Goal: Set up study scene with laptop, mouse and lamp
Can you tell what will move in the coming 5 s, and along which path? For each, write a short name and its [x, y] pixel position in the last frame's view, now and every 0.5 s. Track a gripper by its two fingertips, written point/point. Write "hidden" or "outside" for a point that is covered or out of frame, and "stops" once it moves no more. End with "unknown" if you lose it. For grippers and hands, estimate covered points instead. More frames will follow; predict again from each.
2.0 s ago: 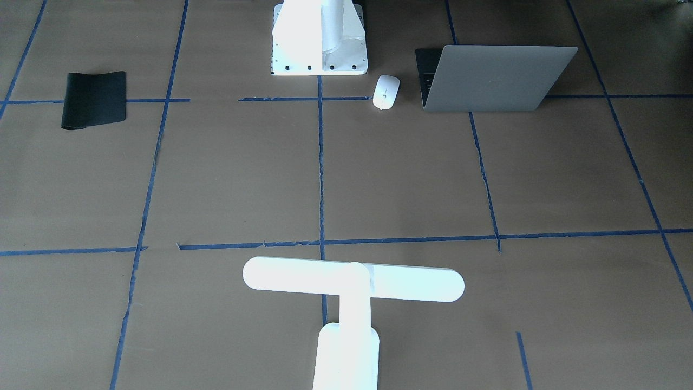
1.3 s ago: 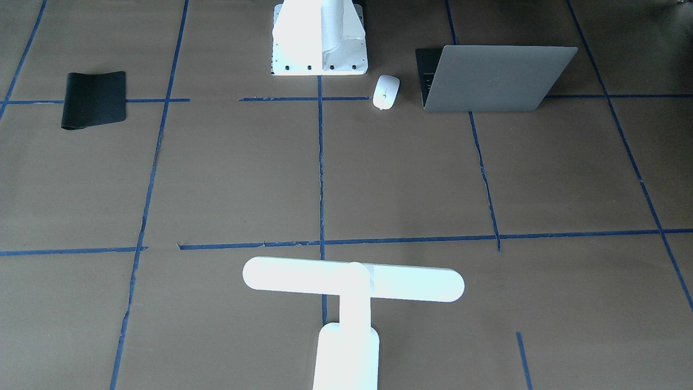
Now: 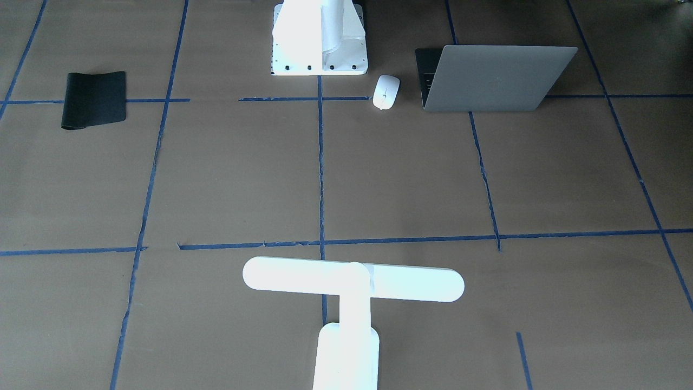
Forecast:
robot's left gripper: outside outside outside/[662, 69] [650, 36]/[631, 62] [601, 21]/[592, 53] [559, 33]/[558, 65] [534, 38]/[537, 69] [518, 37]/[523, 67] [510, 35]/[516, 64] [505, 35]/[512, 63] [506, 49]/[507, 55]

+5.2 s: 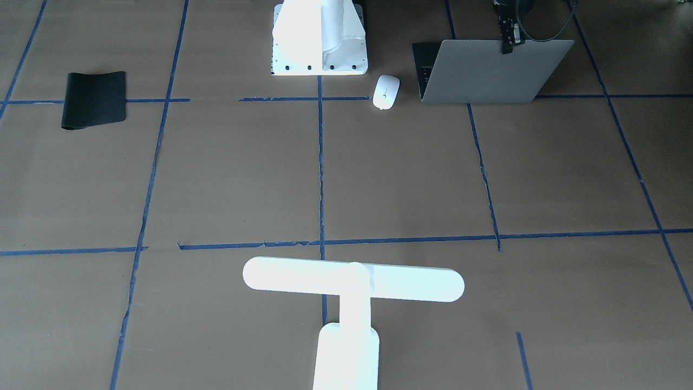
grey laptop: [486, 71] [497, 100] [508, 129] [502, 155] [459, 172] [416, 189] [375, 204] [348, 209] [342, 210] stops
robot's left gripper: [507, 52]/[507, 54] [532, 57]/[533, 59] [558, 82]/[559, 83] [531, 145]/[532, 147] [485, 177]/[486, 179] [424, 192]/[424, 194] [380, 196]/[380, 198] [356, 205]/[356, 207] [348, 206]/[348, 208] [344, 194]/[349, 215] [346, 170]/[348, 209]

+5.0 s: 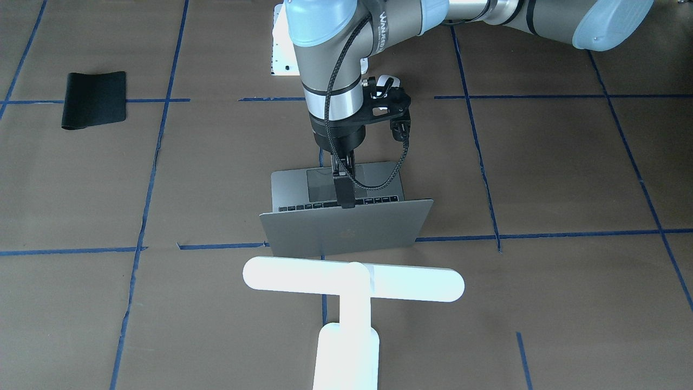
robot's left gripper: [347, 168]/[349, 207] [378, 139]/[368, 174] [421, 103]/[396, 126] [428, 94]/[400, 114] [433, 77]/[402, 94] [435, 57]/[400, 67] [429, 53]/[393, 60] stops
robot's right gripper: outside outside outside outside [33, 116]/outside [72, 115]/[35, 113] [82, 102]/[46, 101] [80, 98]/[43, 96] [77, 99]/[43, 97] [70, 99]/[59, 99] [66, 98]/[66, 98]

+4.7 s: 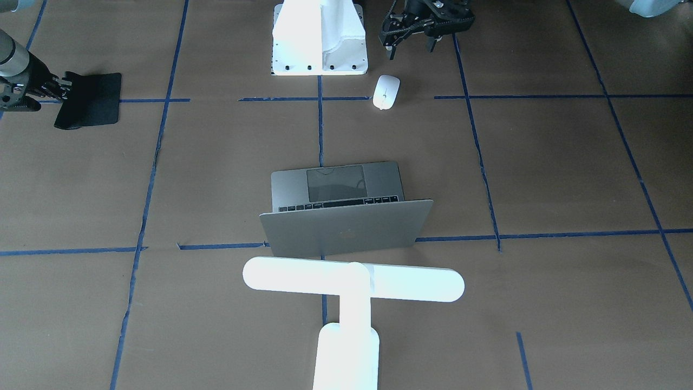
black mouse pad: [90, 101] [109, 117] [128, 133] [160, 155] [200, 180] [230, 199] [235, 205] [234, 208] stops
robot's left gripper: [427, 52]/[391, 59] [426, 51]/[390, 58] [426, 52]/[390, 58] [426, 53]/[390, 60] [427, 54]/[391, 61] [428, 55]/[392, 62] [428, 55]/[392, 63] [429, 57]/[393, 64] [431, 60]/[394, 64] [429, 78]/[393, 74] [419, 89]/[386, 84]
robot's right gripper: [66, 98]/[64, 98] [74, 100]/[74, 100] [104, 119]/[104, 119] [147, 135]/[146, 135] [184, 165]/[183, 165] [212, 189]/[211, 189] [214, 194]/[214, 194] [221, 192]/[206, 200] [199, 193]/[165, 208] [162, 204]/[124, 214] [104, 193]/[57, 204]

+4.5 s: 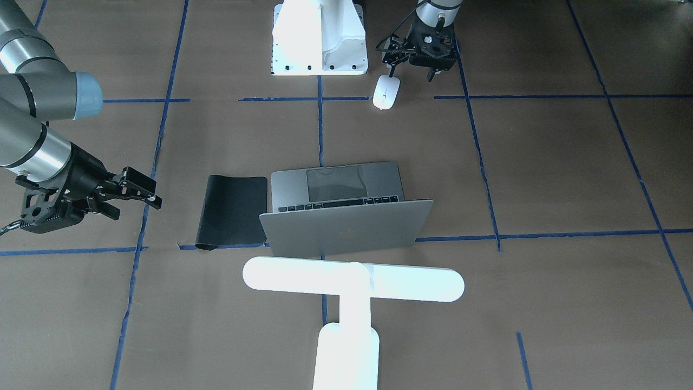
white computer mouse: [386, 92] [386, 92] [386, 92] [386, 92] [386, 92] [386, 94] [378, 99] [360, 108] [315, 129] [271, 150] [238, 170]
robot's left gripper: [427, 80]/[392, 76] [419, 89]/[386, 83] [409, 83]/[377, 78] [401, 87]/[370, 83] [400, 92]/[369, 88] [395, 95]/[374, 93] [396, 97]/[375, 95] [373, 109]/[350, 107] [326, 127]/[300, 125] [270, 145]/[242, 144] [252, 172]/[225, 170]
robot's right gripper: [158, 204]/[120, 214] [97, 191]/[49, 202] [42, 177]/outside [38, 175]/outside [36, 174]/outside [37, 175]/outside [37, 175]/outside [35, 172]/outside [15, 162]/outside [10, 158]/outside [10, 157]/outside

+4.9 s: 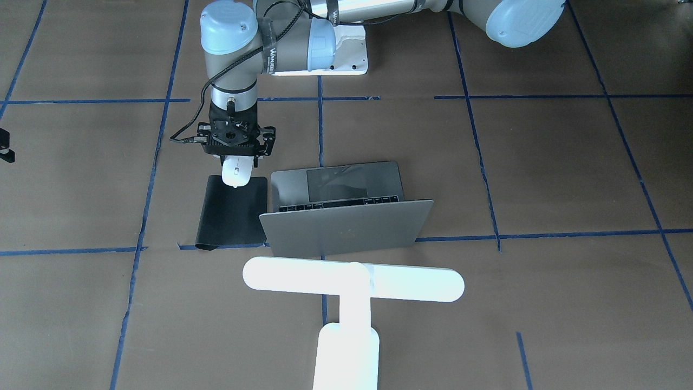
white computer mouse: [237, 166] [240, 182] [243, 198] [243, 205] stops
robot's left gripper: [255, 165]/[227, 164] [254, 188]/[227, 187] [260, 202]/[233, 201] [258, 204]/[230, 203] [262, 203]/[222, 202] [274, 190]/[233, 190] [329, 152]/[289, 150] [395, 127]/[357, 125] [467, 117]/[428, 114] [539, 116]/[500, 113] [613, 115]/[573, 113]
robot's right gripper: [10, 158]/outside [11, 158]/outside [11, 158]/outside [11, 159]/outside [11, 159]/outside [3, 163]/outside outside outside outside outside outside

